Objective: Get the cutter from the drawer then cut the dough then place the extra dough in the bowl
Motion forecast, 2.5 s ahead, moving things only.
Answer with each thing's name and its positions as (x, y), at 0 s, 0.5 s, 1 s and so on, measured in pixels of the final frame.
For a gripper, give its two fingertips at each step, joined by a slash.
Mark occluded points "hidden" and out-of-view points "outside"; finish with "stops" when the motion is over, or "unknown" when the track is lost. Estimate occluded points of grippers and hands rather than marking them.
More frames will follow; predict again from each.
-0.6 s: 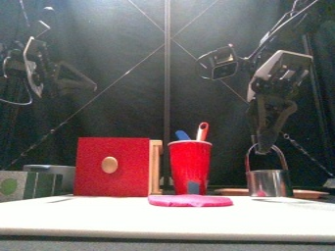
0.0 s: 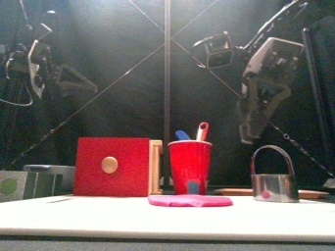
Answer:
red drawer with wooden knob: (112, 167) (112, 167) (112, 167) (113, 167) (116, 168) (119, 168)
left gripper: (96, 90)/(95, 92) (118, 113)/(114, 114) (131, 132)/(125, 133) (137, 144)/(131, 145) stops
right gripper: (250, 143)/(243, 141) (172, 130)/(166, 127) (128, 142)/(122, 138) (106, 155)/(101, 152) (110, 161)/(105, 158) (113, 167)/(109, 164)

